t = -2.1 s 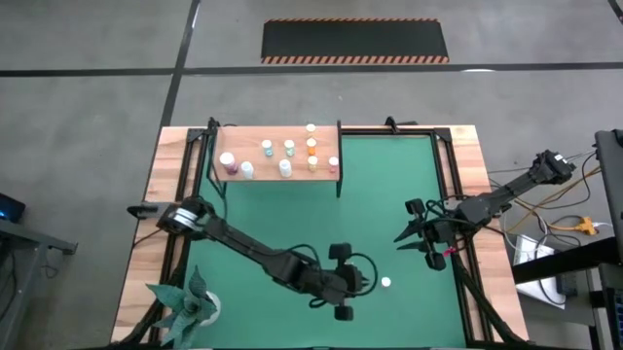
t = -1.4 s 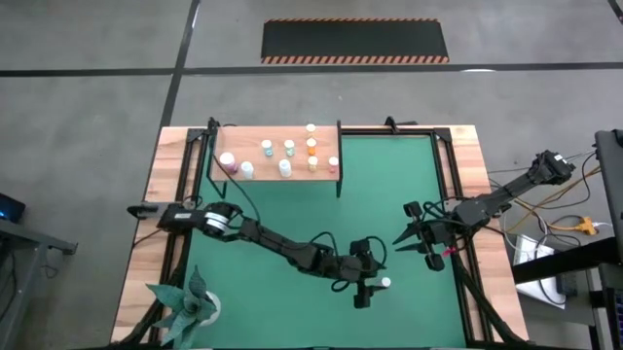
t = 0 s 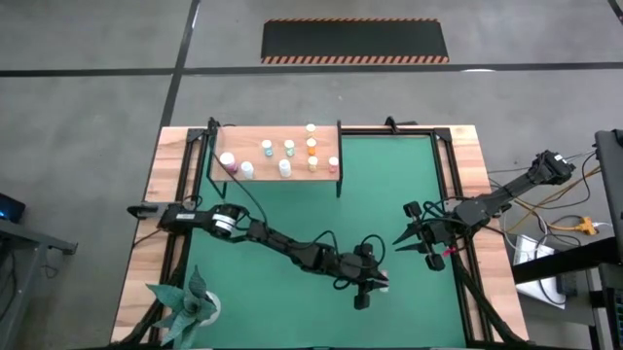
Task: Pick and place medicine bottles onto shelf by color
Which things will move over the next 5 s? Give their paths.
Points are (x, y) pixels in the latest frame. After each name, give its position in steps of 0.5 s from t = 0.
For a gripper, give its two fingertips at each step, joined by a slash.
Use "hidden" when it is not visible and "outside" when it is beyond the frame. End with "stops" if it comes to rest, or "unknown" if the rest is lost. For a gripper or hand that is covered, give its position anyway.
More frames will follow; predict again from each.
pink bottle with white cap: (384, 283) (384, 282) (383, 282) (383, 282) (383, 282) (382, 282) (380, 284) (377, 286) (376, 286) (375, 282) (366, 278)
robot's left gripper: (387, 282)/(387, 286) (389, 281)/(389, 285) (385, 282)/(378, 296) (382, 278)/(370, 288) (385, 277)/(373, 287) (391, 279)/(379, 289) (384, 280)/(376, 289) (378, 285)/(374, 289) (375, 280)/(369, 287) (378, 276)/(370, 286) (371, 279)/(369, 282)

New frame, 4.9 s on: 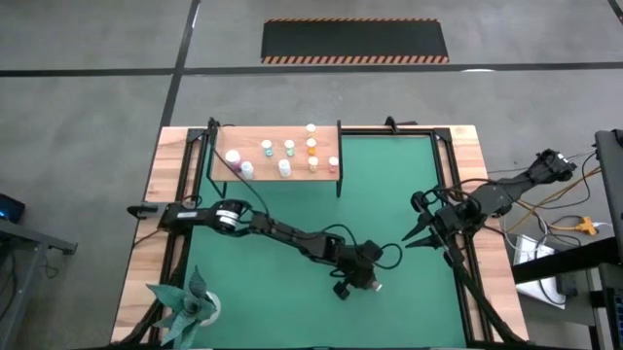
pink bottle with white cap: (373, 283) (339, 259) (298, 220) (265, 190) (265, 191) (266, 182) (268, 180) (269, 181) (285, 168) (300, 159) (316, 151)
robot's left gripper: (374, 281)/(372, 283) (350, 261)/(348, 264) (300, 213)/(300, 217) (266, 186)/(268, 191) (267, 186)/(268, 191) (267, 177)/(269, 182) (268, 176)/(271, 181) (270, 178)/(272, 183) (267, 172)/(275, 186) stops
robot's right gripper: (404, 247)/(401, 243) (401, 247)/(399, 243) (365, 226)/(365, 220) (318, 190)/(318, 172) (278, 185)/(276, 166) (271, 184)/(269, 166) (271, 185)/(269, 169) (271, 182)/(270, 174) (281, 171)/(281, 163) (316, 135)/(317, 128) (328, 137)/(329, 132)

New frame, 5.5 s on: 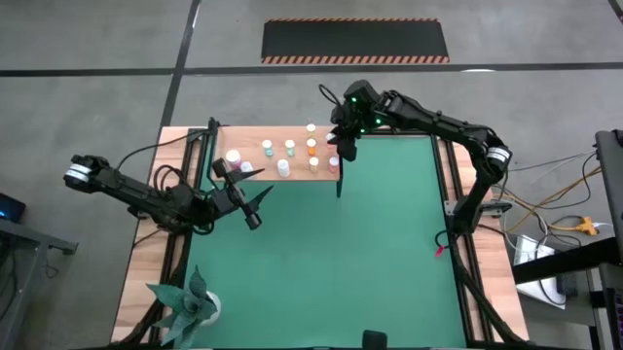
robot's left gripper: (265, 170)/(273, 184) (265, 170)/(273, 184) (265, 170)/(273, 184) (265, 170)/(273, 184) (265, 170)/(273, 184) (275, 190)/(278, 206) (295, 203)/(296, 219) (265, 202)/(265, 210) (254, 204)/(254, 206) (242, 203)/(242, 205) (239, 207)/(239, 208)
robot's right gripper: (328, 141)/(329, 136) (329, 143)/(330, 137) (329, 144)/(330, 138) (329, 146)/(331, 138) (331, 142)/(334, 131) (353, 174)/(354, 160) (371, 207)/(369, 192) (389, 211)/(387, 195) (403, 210)/(401, 195) (400, 213)/(398, 198) (395, 216)/(394, 204)

